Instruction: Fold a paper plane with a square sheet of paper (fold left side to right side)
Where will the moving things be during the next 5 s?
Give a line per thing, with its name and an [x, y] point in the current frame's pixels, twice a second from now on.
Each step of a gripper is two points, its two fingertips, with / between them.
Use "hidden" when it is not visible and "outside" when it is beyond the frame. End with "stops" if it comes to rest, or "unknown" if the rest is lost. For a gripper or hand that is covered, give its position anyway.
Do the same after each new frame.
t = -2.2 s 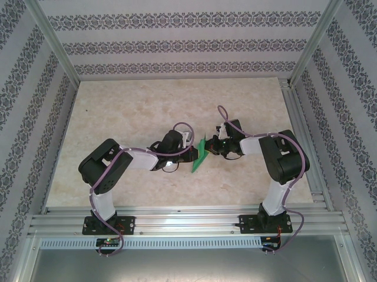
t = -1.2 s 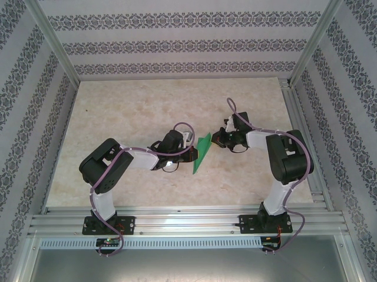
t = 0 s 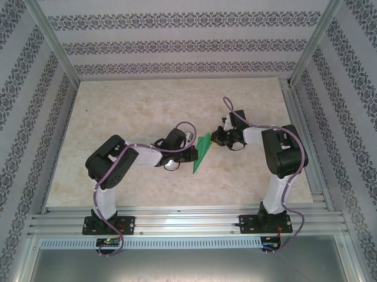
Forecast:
robot's left gripper: [197, 156]/[198, 156] [198, 156]/[198, 156] [198, 155]/[198, 155] [198, 155]/[198, 155] [197, 155]/[199, 155] [193, 156]/[194, 156] [204, 155]/[204, 155] [201, 162]/[201, 162] [204, 165]/[204, 165] [205, 171]/[205, 171] [202, 185]/[203, 185]
robot's right gripper: [210, 140]/[210, 140] [211, 140]/[211, 141] [210, 137]/[210, 137] [201, 149]/[202, 149] [201, 150]/[201, 150] stops

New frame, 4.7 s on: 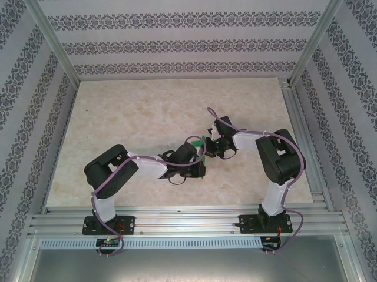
green paper plane: [200, 153] [199, 151] [199, 151] [199, 150] [201, 148] [201, 148] [201, 147] stops
robot's left gripper: [204, 174]/[205, 174] [196, 187]/[196, 187] [195, 151]/[195, 151] [198, 152]/[198, 151] [199, 150]/[199, 150] stops
robot's right gripper: [201, 154]/[201, 154] [200, 151]/[200, 151] [200, 150]/[200, 150] [200, 150]/[200, 150] [201, 148]/[201, 148] [207, 140]/[207, 140] [203, 145]/[203, 145] [206, 135]/[206, 135] [207, 132]/[207, 132] [203, 140]/[203, 140] [201, 135]/[201, 135]

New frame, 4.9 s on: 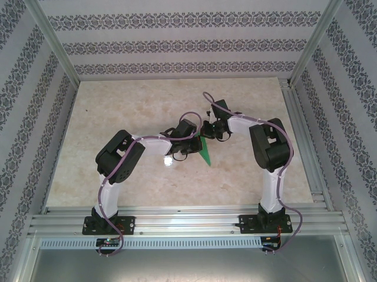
robot's left gripper: [200, 149]/[200, 149] [200, 147]/[200, 147] [200, 148]/[200, 148] [200, 149]/[200, 149] [200, 149]/[200, 149] [198, 133]/[198, 133] [208, 141]/[208, 141] [205, 140]/[205, 139] [205, 137]/[205, 137] [204, 132]/[204, 132] [200, 124]/[200, 124]
robot's right gripper: [202, 135]/[202, 135] [200, 130]/[200, 130] [210, 122]/[210, 122] [210, 157]/[210, 157] [207, 159]/[207, 159] stops

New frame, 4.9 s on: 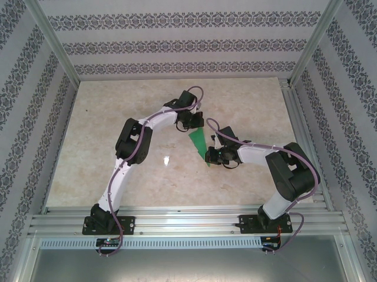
green paper plane: [200, 144] [201, 145] [202, 146] [202, 146] [210, 145] stops
robot's left gripper: [201, 125]/[201, 125] [193, 120]/[195, 119] [151, 105]/[156, 103] [149, 142]/[154, 139] [174, 134]/[180, 132] [199, 129]/[206, 127] [186, 130]/[193, 127] [171, 136]/[178, 133] stops
robot's right gripper: [206, 161]/[206, 161] [208, 162]/[211, 163] [201, 144]/[210, 143] [205, 144]/[207, 143] [220, 141]/[222, 141] [220, 136]/[229, 135] [202, 159]/[212, 155] [203, 157]/[213, 152] [207, 156]/[219, 153] [204, 156]/[217, 151] [205, 158]/[216, 152]

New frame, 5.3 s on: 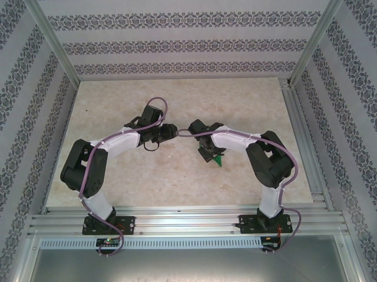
green paper plane: [210, 145] [211, 144] [215, 140] [221, 135] [221, 136] [220, 131] [219, 124] stops
robot's left gripper: [169, 137]/[176, 134] [168, 137]/[176, 134] [167, 139]/[175, 136] [160, 136]/[168, 133] [158, 139]/[167, 136] [158, 140]/[167, 137] [155, 140]/[165, 137] stops
robot's right gripper: [209, 157]/[218, 151] [214, 152]/[218, 150] [217, 151]/[218, 151] [223, 144]/[224, 144] [220, 145]/[224, 145] [221, 142]/[222, 142] [218, 132]/[219, 132] [218, 128]/[222, 128] [220, 128]/[220, 128] [219, 128]/[221, 128] [218, 124]/[224, 124]

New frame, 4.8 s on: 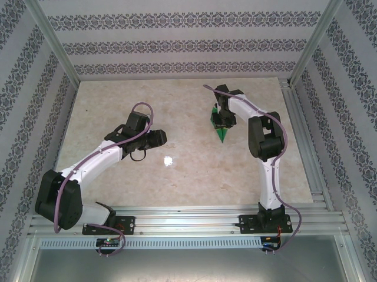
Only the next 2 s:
robot's left gripper: [154, 142]/[164, 139] [148, 139]/[162, 135] [112, 138]/[132, 131] [96, 144]/[118, 139] [108, 137]/[130, 136]
robot's right gripper: [218, 128]/[222, 128] [223, 118]/[232, 118] [251, 125]/[274, 129] [257, 133]/[277, 138] [253, 125]/[273, 129]

